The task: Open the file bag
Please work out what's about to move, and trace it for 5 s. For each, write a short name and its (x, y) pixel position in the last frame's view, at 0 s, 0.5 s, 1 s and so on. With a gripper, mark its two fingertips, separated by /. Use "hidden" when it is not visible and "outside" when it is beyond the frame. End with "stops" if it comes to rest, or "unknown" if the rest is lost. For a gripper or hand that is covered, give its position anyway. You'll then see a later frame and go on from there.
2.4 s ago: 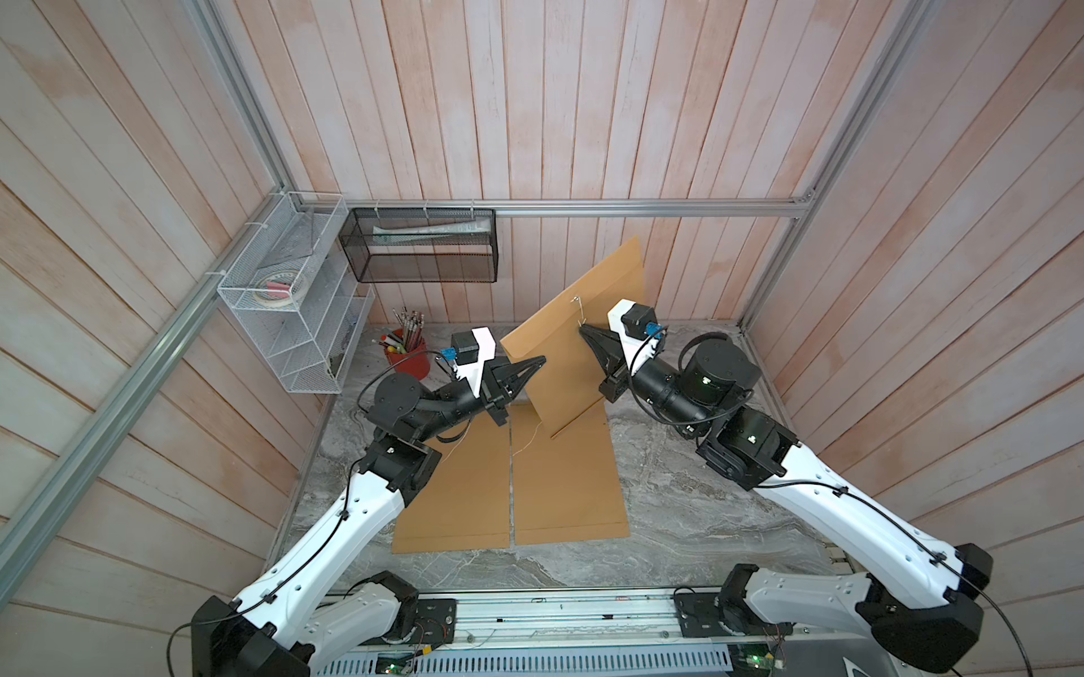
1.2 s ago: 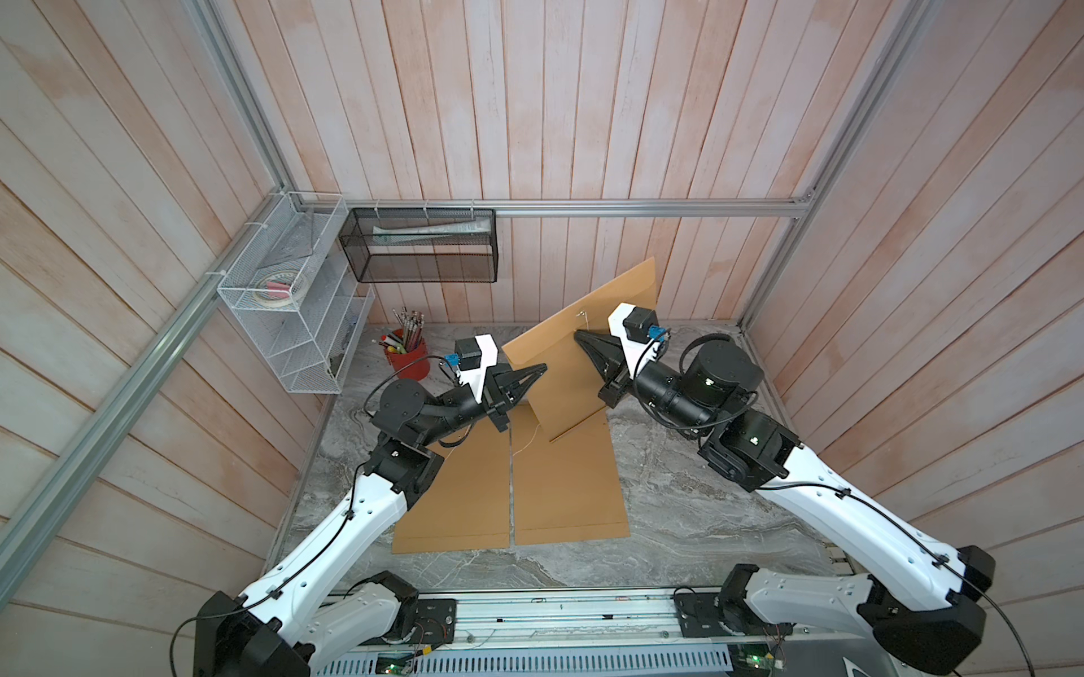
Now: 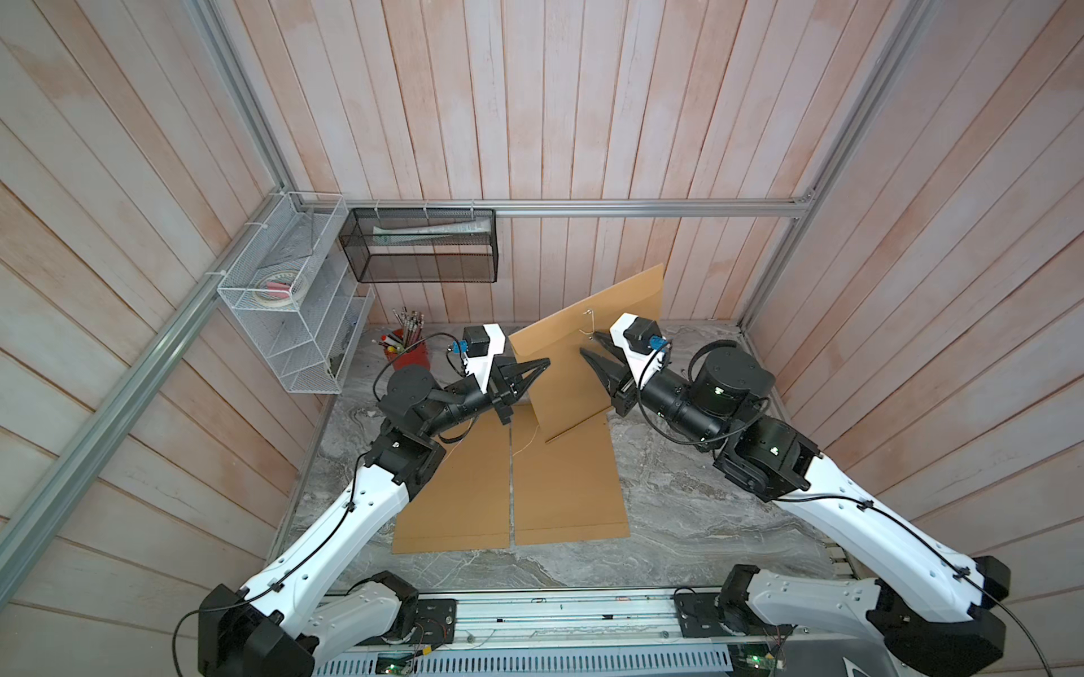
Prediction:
robot's left gripper: (548, 361)/(549, 361) (550, 365)/(550, 366) (551, 369)/(552, 369) (553, 368)/(554, 369) (556, 376)/(557, 377) (556, 384)/(556, 384) stops

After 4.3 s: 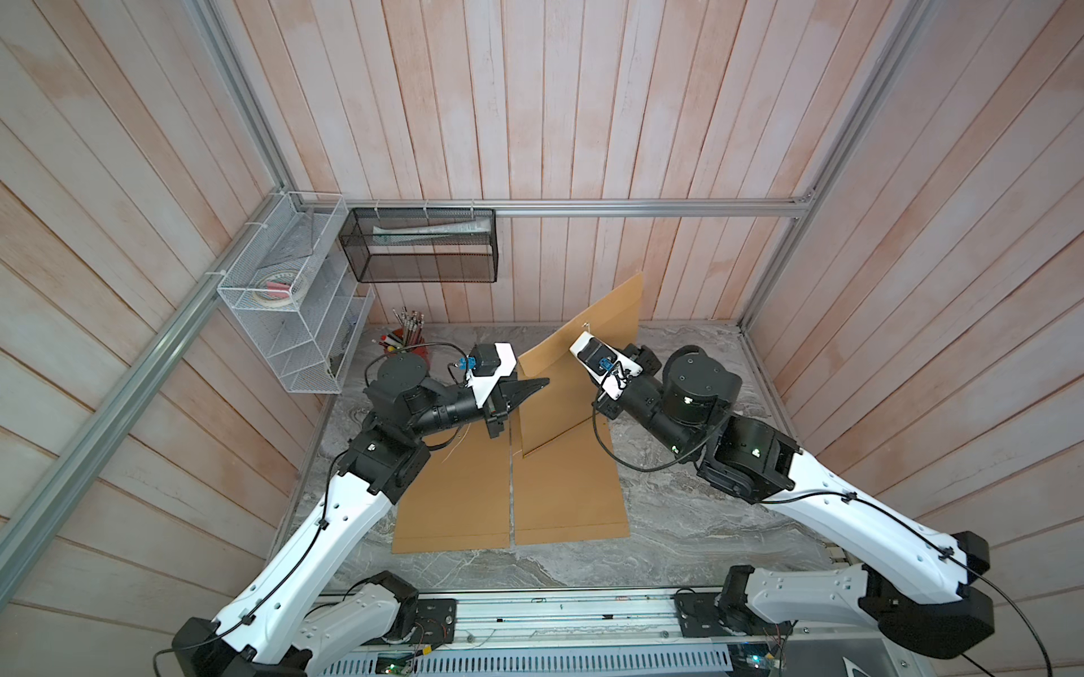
robot's left gripper: (548, 381)/(548, 381) (549, 382)/(549, 383) (548, 383)/(549, 384) (547, 376)/(547, 377) (544, 374)/(544, 375) (542, 371)/(543, 371) (542, 356)/(542, 356) (538, 361)/(538, 361) (538, 367)/(539, 368) stops
robot's right gripper: (579, 348)/(584, 343) (582, 345)/(582, 345) (582, 347)/(582, 347) (570, 362)/(570, 361) (575, 377)/(576, 376) (579, 372)/(593, 356) (557, 377)/(572, 356) (569, 365)/(587, 344) (564, 368)/(580, 347) (567, 356)/(583, 336) (563, 359)/(578, 339)

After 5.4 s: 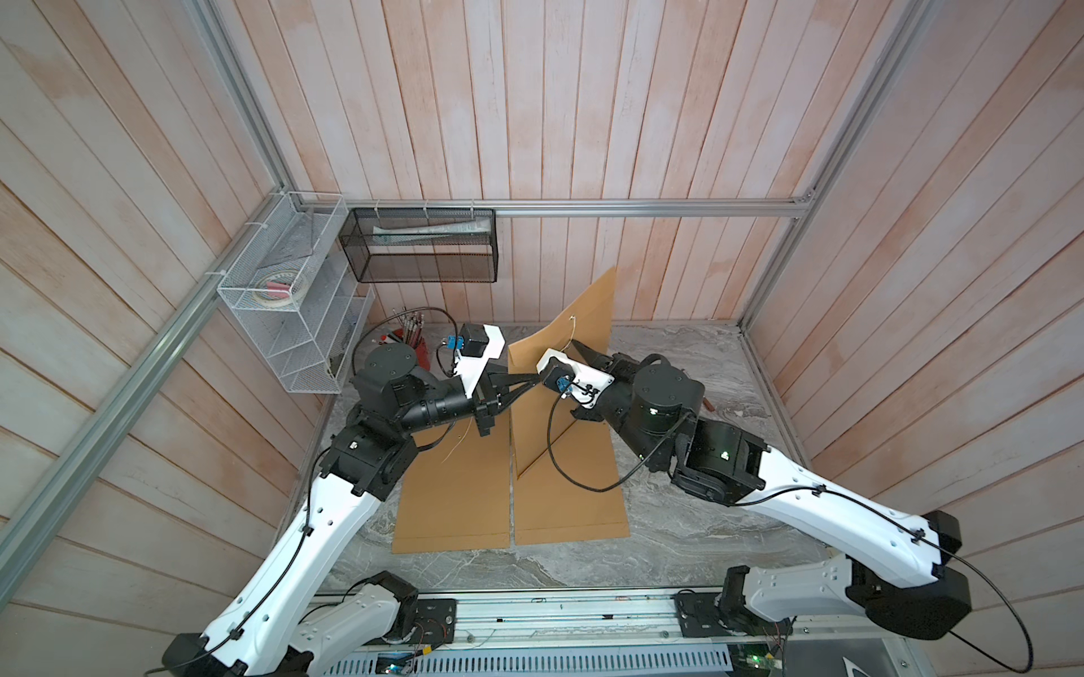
brown paper file bag: (561, 372) (557, 372) (559, 376) (561, 377) (565, 376) (570, 375) (573, 372) (574, 367) (567, 359) (560, 349) (559, 342)
robot's left gripper: (540, 378)/(540, 379) (541, 381)/(541, 382) (541, 383)/(542, 384) (539, 386)/(539, 387) (537, 382)/(538, 383) (538, 383)/(538, 383) (536, 379)/(536, 380) (532, 374)/(532, 375) (524, 376)/(525, 377) (517, 371)/(518, 371) (518, 368)/(519, 369)
robot's right gripper: (565, 355)/(574, 342) (564, 352)/(566, 349) (565, 351)/(565, 350) (567, 350)/(567, 350) (568, 353)/(569, 352) (565, 358)/(565, 357) (564, 365)/(564, 365) (569, 371)/(569, 371) (578, 371)/(594, 356) (575, 352)/(587, 344) (552, 355)/(562, 347)

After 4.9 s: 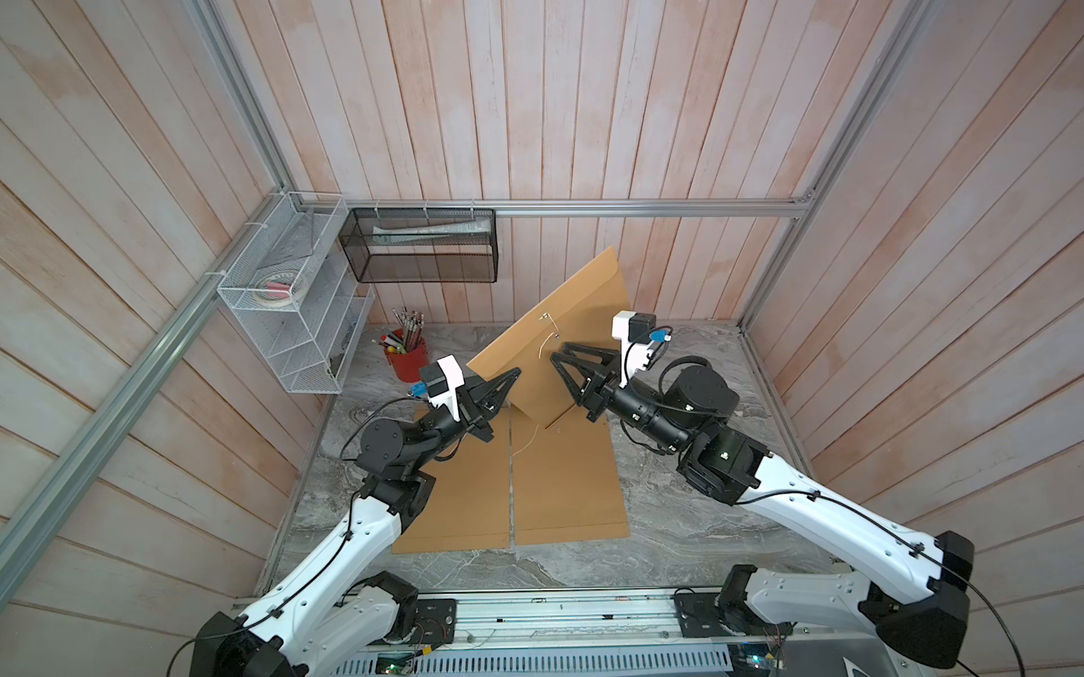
robot's right gripper: (554, 354)/(564, 347) (540, 359)/(549, 351) (536, 356)/(543, 351) (536, 353)/(539, 351) (538, 352)/(538, 352) (537, 354)/(537, 354) (536, 365)/(537, 365) (580, 355)/(580, 355) (600, 321)/(600, 321) (562, 362)/(571, 354) (549, 367)/(557, 359)

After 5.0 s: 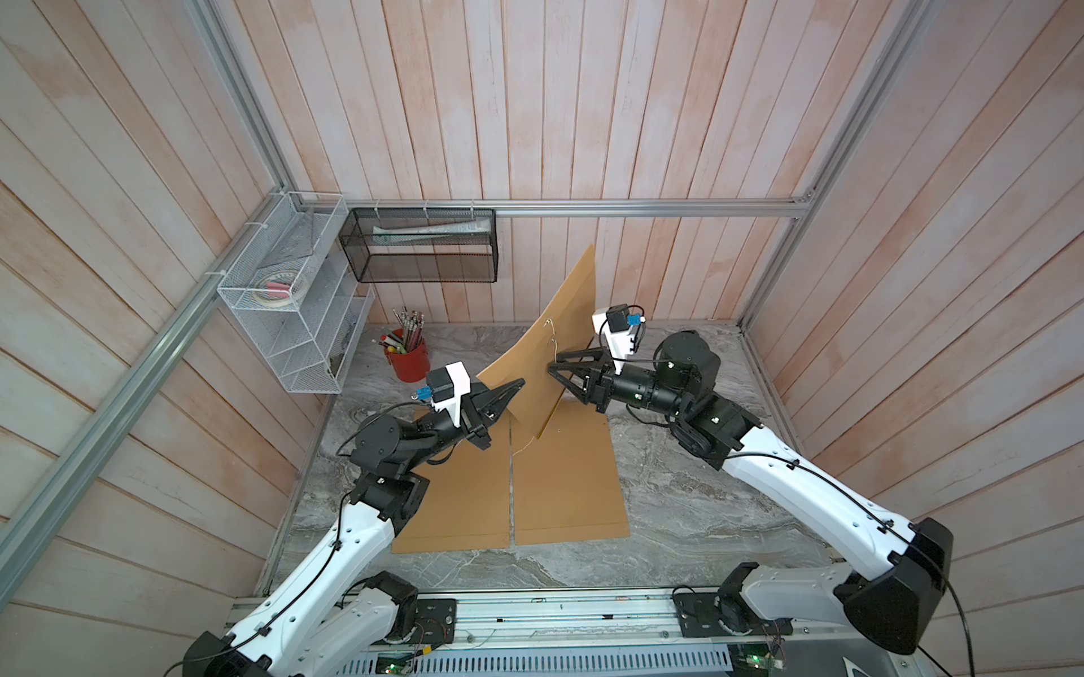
brown paper file bag: (547, 347) (541, 347) (548, 347) (560, 351) (564, 351) (564, 349) (557, 344) (556, 361) (558, 366) (553, 361) (548, 357)
robot's left gripper: (523, 380)/(523, 380) (524, 381)/(524, 382) (520, 376)/(521, 376) (525, 375)/(525, 376) (526, 372)/(526, 373) (527, 370)/(527, 371) (513, 369)/(514, 369) (516, 383)/(516, 383) (522, 382)/(522, 383) (516, 374)/(516, 375) (503, 370)/(504, 370)
robot's right gripper: (549, 367)/(557, 359) (546, 358)/(548, 356) (566, 349)/(566, 349) (576, 323)/(576, 323) (552, 333)/(552, 332) (537, 358)/(537, 357) (578, 358)/(578, 358) (599, 325)/(600, 325) (542, 342)/(542, 342) (518, 381)/(519, 381) (589, 351)/(590, 351)

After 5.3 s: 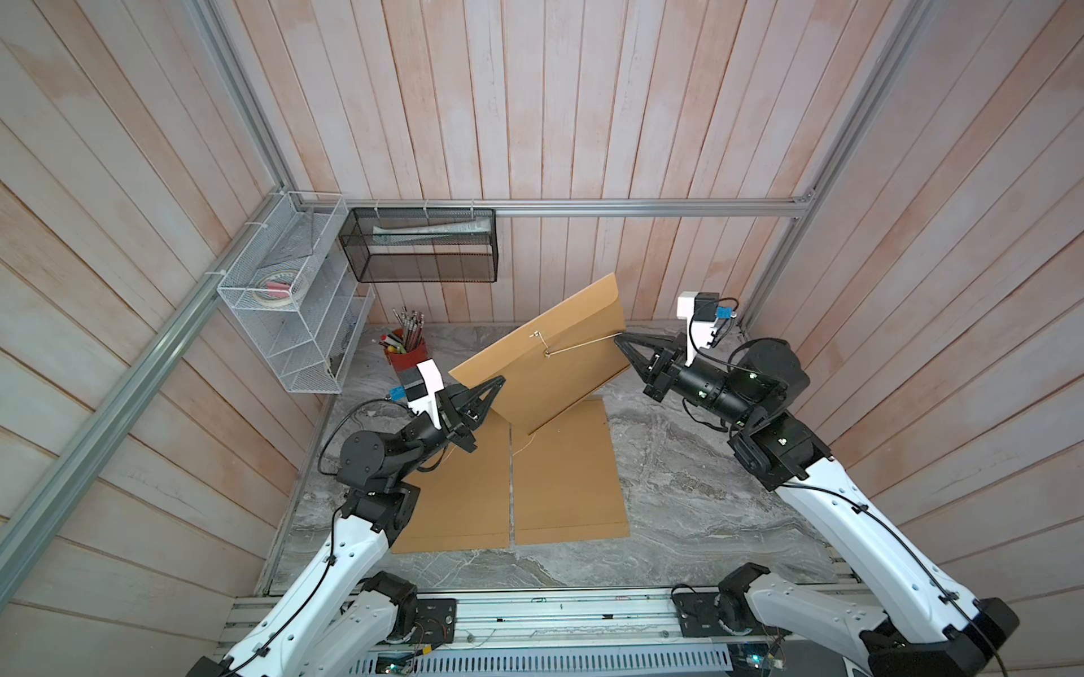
brown paper file bag: (545, 354) (543, 354) (536, 349) (522, 340) (541, 353) (555, 376) (563, 399) (574, 421) (579, 418) (634, 400) (667, 389)
robot's left gripper: (501, 376)/(502, 377) (498, 375)/(498, 376) (492, 378)/(493, 379) (483, 378)/(483, 379) (496, 382)/(496, 382) (514, 389)/(515, 389) (521, 406)/(521, 407) (529, 415)/(530, 416) (527, 404)/(530, 414) (514, 372)/(535, 412) (510, 373)/(533, 410)
robot's right gripper: (618, 335)/(618, 335) (605, 348)/(605, 348) (597, 355)/(597, 354) (572, 361)/(572, 360) (605, 343)/(609, 340) (628, 346)/(649, 330) (621, 350)/(640, 330) (618, 359)/(628, 334) (627, 350)/(627, 350) (665, 322)/(665, 322) (703, 332)/(703, 332)

